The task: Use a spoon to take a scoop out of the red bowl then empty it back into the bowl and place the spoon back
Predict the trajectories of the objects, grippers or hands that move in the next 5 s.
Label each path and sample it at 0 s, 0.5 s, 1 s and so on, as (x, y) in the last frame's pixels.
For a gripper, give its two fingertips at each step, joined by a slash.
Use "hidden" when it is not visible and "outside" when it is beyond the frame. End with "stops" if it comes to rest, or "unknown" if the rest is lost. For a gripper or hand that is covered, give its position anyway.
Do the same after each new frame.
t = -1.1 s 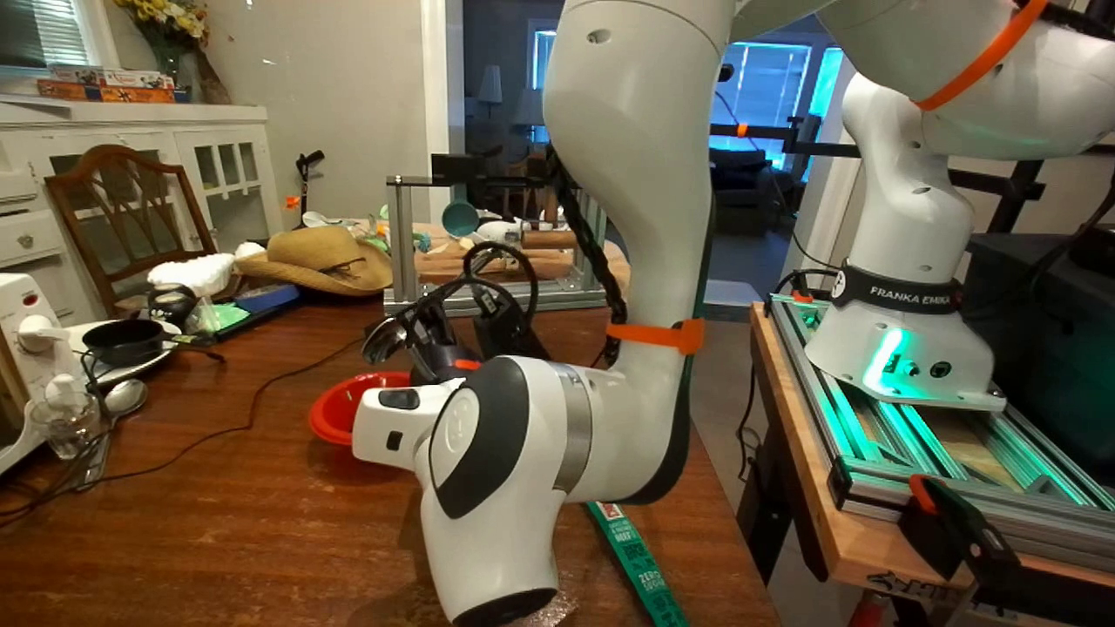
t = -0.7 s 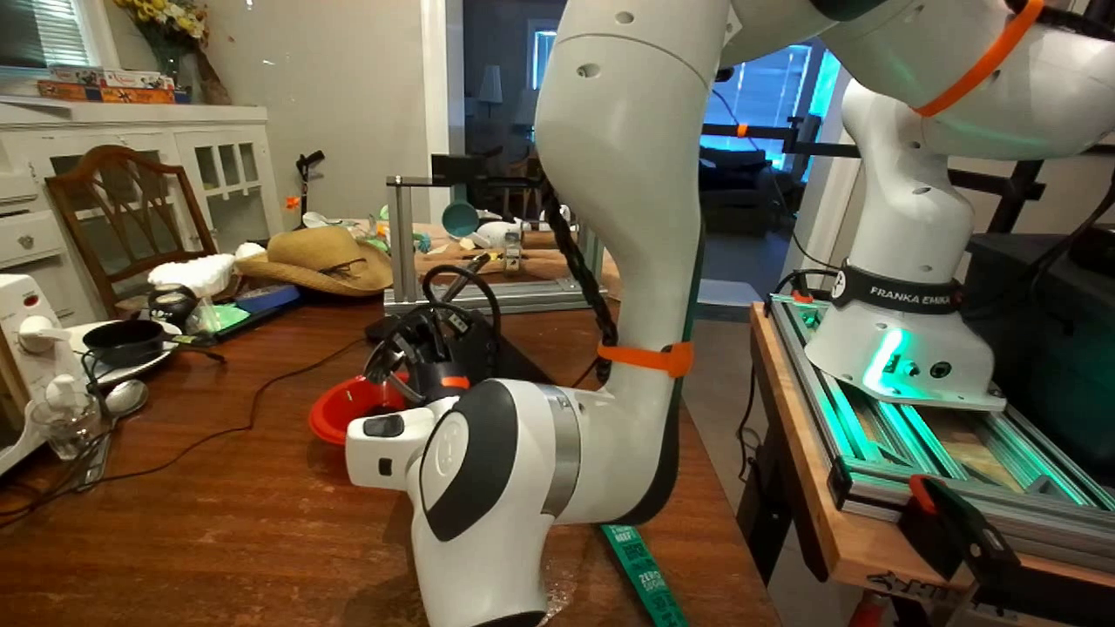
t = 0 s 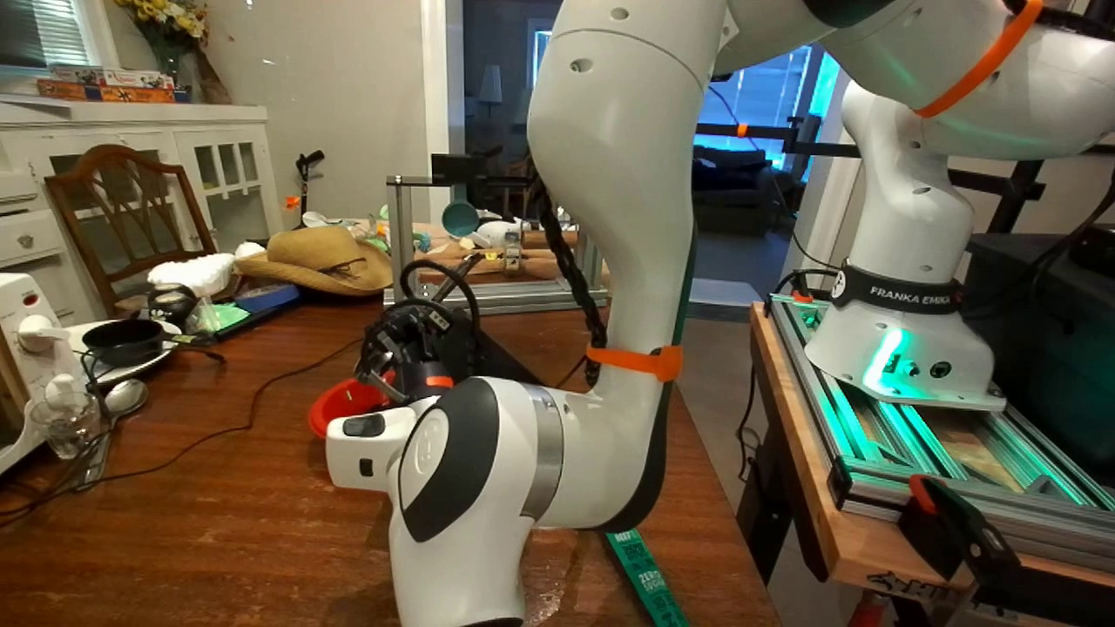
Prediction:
metal spoon: (411, 336) (409, 341) hidden hidden hidden (416, 383) (422, 350) (448, 332) (477, 340) (507, 361) (516, 354)
gripper: (409, 313)/(415, 318) (409, 328)/(416, 333) (416, 337)/(422, 342) (413, 348)/(418, 354) (413, 377)/(416, 384) (415, 381)/(417, 389) (429, 347)/(431, 355) (448, 337)/(450, 343) (473, 313)/(474, 317) (534, 387)/(537, 390) (520, 355)/(522, 359)

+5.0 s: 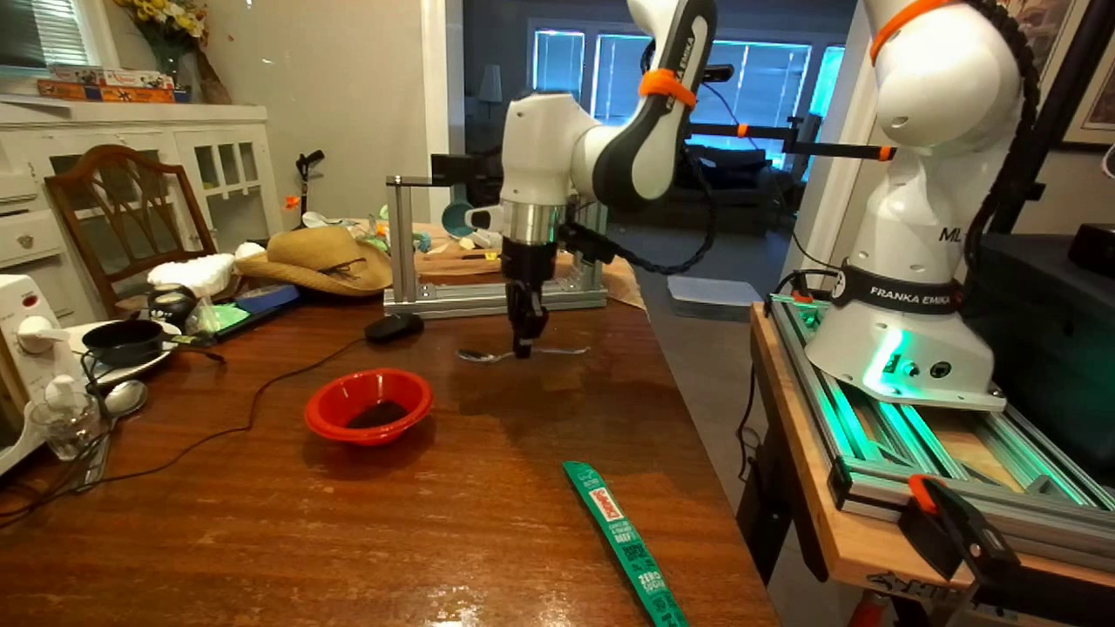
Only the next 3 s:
metal spoon: (516, 354) (480, 300) (483, 311) (489, 335) (490, 352) (478, 362) (474, 364)
gripper: (520, 355)/(522, 359) (482, 296)/(483, 298) (489, 311)/(489, 314) (492, 332)/(493, 335) (493, 352)/(494, 355) (481, 361)/(482, 364) (470, 353)/(473, 368)

